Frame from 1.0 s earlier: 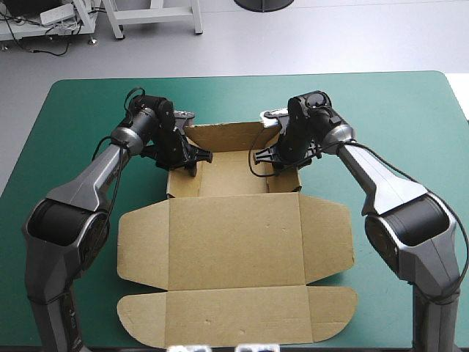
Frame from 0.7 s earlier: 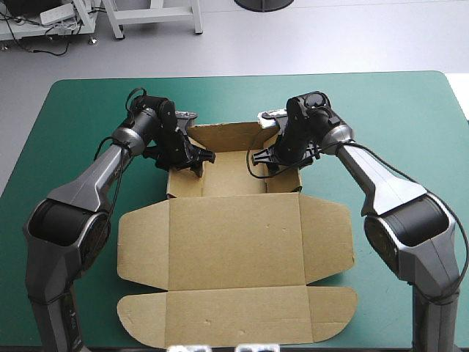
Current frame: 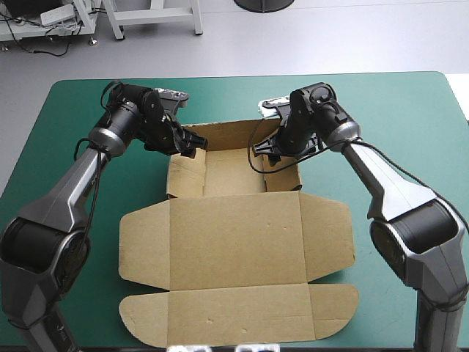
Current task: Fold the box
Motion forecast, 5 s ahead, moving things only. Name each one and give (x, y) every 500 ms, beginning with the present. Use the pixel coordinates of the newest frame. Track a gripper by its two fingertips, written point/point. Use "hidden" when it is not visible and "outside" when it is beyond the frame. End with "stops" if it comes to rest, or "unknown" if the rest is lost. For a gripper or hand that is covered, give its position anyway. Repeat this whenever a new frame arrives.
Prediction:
open cardboard box with flaps: (237, 238) (237, 237) (237, 237) (237, 236) (237, 236) (248, 233) (298, 218) (348, 203) (384, 194) (381, 201) (381, 201)
left gripper: (169, 155)/(193, 158) (161, 172)/(178, 184) (152, 190)/(162, 209) (145, 204)/(148, 229) stops
right gripper: (272, 166)/(297, 162) (285, 168)/(307, 162) (298, 170)/(318, 161) (303, 169)/(323, 159) (279, 159)/(302, 154) (291, 160)/(307, 157) (355, 155)/(366, 154) (419, 150)/(424, 151) (466, 152)/(468, 154) (461, 164)/(468, 169) (449, 161)/(468, 170)

